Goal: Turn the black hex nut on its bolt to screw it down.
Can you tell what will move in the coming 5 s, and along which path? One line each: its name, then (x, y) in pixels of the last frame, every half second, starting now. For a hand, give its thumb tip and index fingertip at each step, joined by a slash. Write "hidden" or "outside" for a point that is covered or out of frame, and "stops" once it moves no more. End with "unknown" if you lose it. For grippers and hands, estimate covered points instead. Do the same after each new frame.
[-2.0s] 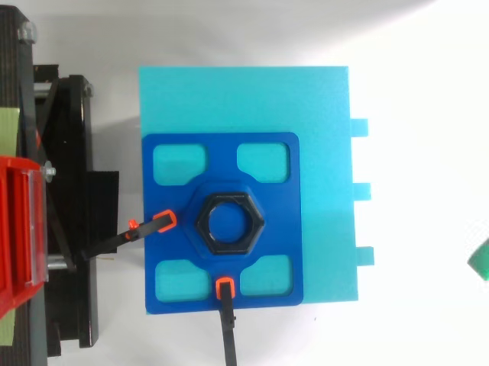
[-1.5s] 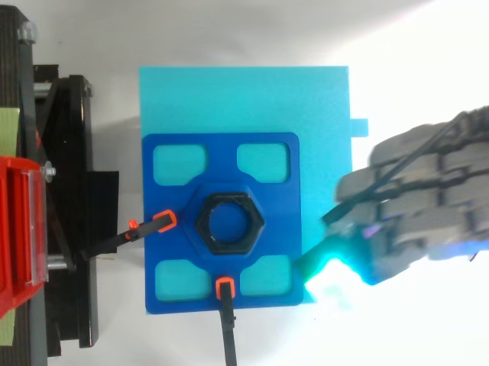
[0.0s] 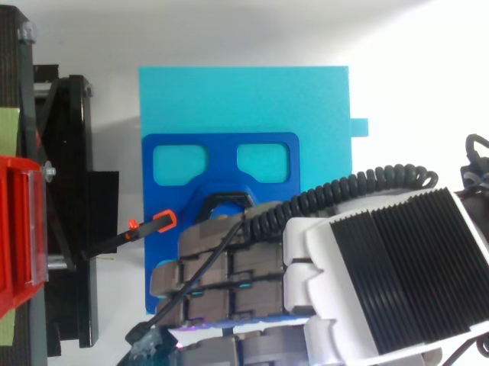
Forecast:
five-fingered robot hand: (267, 364)/(134, 364) (247, 364)/(127, 322) (239, 360)/(127, 286) (228, 339)/(126, 265) (232, 336)/(145, 261) (237, 336)/(168, 250) (238, 306)/(170, 219) (242, 260)/(167, 169) (244, 233)/(163, 137) (242, 283)/(151, 184) (239, 318)/(149, 222)

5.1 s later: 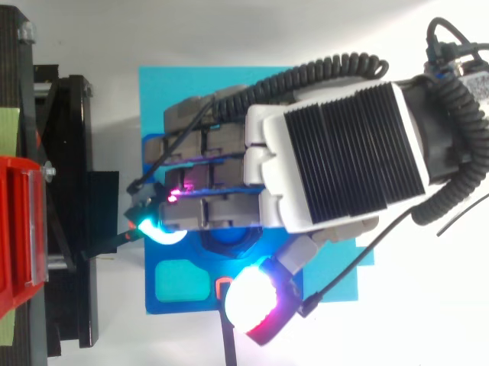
five-fingered robot hand: (238, 325)/(150, 229) (241, 343)/(165, 255) (237, 323)/(174, 241) (241, 271)/(182, 193) (240, 274)/(180, 192) (235, 317)/(166, 228) (231, 364)/(153, 274) (232, 361)/(164, 270) (229, 345)/(177, 251) (231, 304)/(180, 220) (243, 259)/(193, 179)

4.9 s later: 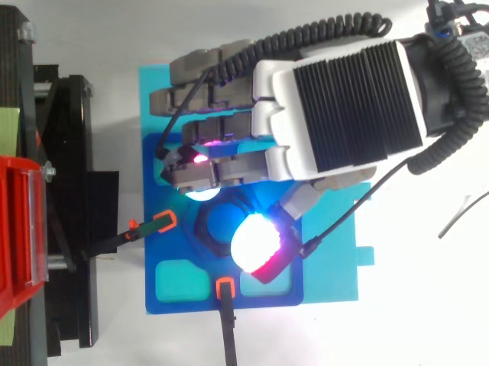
five-fingered robot hand: (243, 265)/(193, 186) (234, 268)/(172, 182) (223, 323)/(142, 231) (229, 359)/(145, 273) (231, 359)/(156, 272) (235, 337)/(169, 247) (242, 294)/(181, 209) (246, 266)/(182, 185) (239, 306)/(147, 222) (235, 351)/(139, 272) (239, 343)/(157, 265)

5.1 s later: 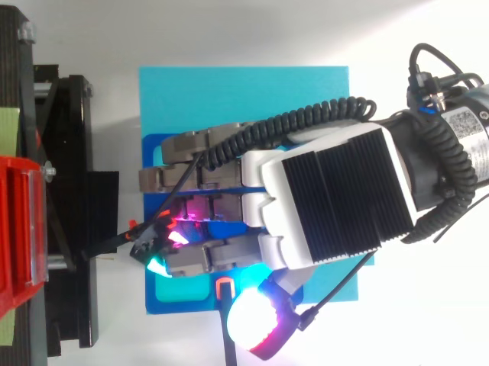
five-fingered robot hand: (240, 342)/(160, 264) (248, 314)/(180, 241) (255, 281)/(185, 207) (251, 256)/(199, 172) (219, 336)/(164, 236) (229, 364)/(151, 299) (230, 364)/(156, 306) (227, 360)/(169, 281) (227, 326)/(173, 238) (238, 284)/(177, 207) (240, 261)/(170, 183)

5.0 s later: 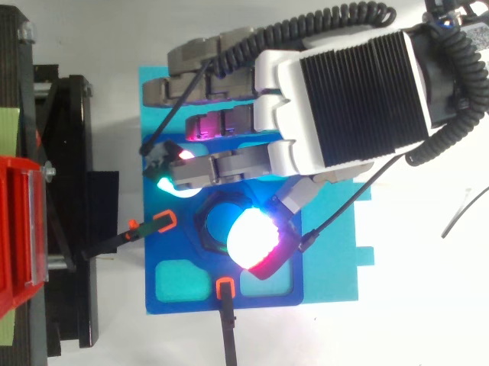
five-fingered robot hand: (240, 261)/(170, 183) (231, 347)/(143, 269) (235, 364)/(144, 304) (238, 346)/(152, 280) (240, 322)/(160, 246) (245, 342)/(168, 265) (248, 350)/(176, 272) (252, 316)/(176, 256) (256, 273)/(174, 235) (258, 263)/(174, 234) (257, 265)/(174, 239)

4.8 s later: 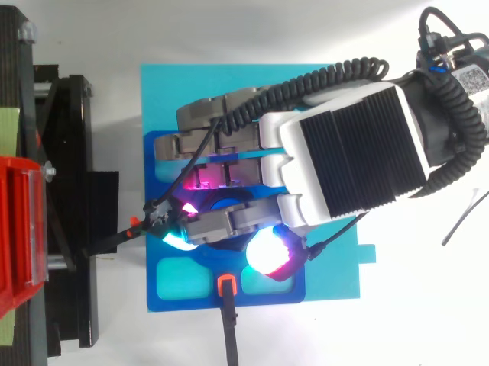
five-fingered robot hand: (258, 264)/(174, 238) (256, 268)/(174, 240) (247, 305)/(145, 236) (287, 296)/(168, 206) (377, 233)/(261, 145) (457, 153)/(377, 78) outside (487, 149)/(460, 67) (487, 213)/(388, 137) (487, 252)/(383, 180) (487, 282)/(379, 215)

